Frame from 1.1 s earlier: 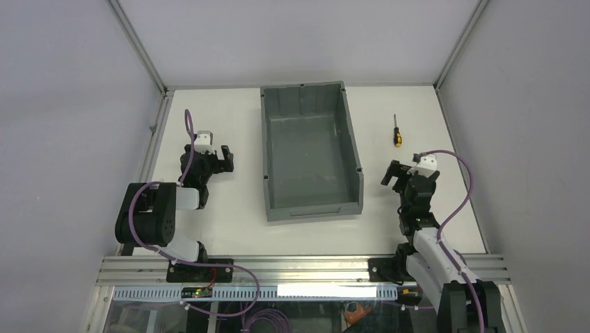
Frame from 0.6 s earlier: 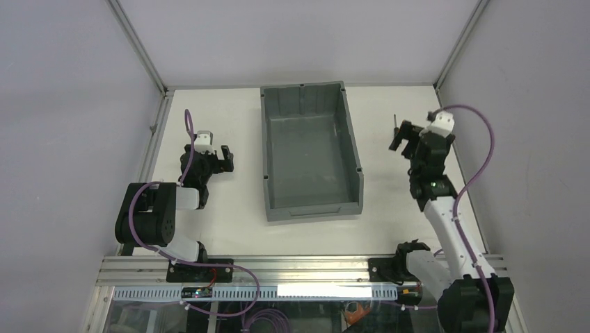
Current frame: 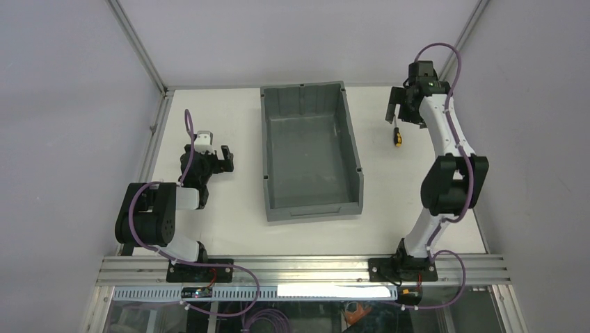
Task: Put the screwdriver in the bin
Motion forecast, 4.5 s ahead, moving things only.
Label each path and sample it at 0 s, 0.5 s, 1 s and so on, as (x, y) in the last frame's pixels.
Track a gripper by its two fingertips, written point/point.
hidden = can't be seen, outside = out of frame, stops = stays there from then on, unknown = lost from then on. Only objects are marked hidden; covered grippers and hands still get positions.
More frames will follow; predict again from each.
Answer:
black and yellow screwdriver: (396, 132) (397, 131) (398, 128) (400, 109) (364, 87) (318, 126) (313, 159) stops
robot's right gripper: (393, 122)/(421, 126) (388, 139)/(411, 142) (396, 142)/(400, 142) (403, 121)/(408, 121) (369, 103)/(375, 103) (315, 141)/(320, 139) (310, 172)/(322, 170) (306, 133)/(334, 128) (405, 123)/(434, 132) unknown

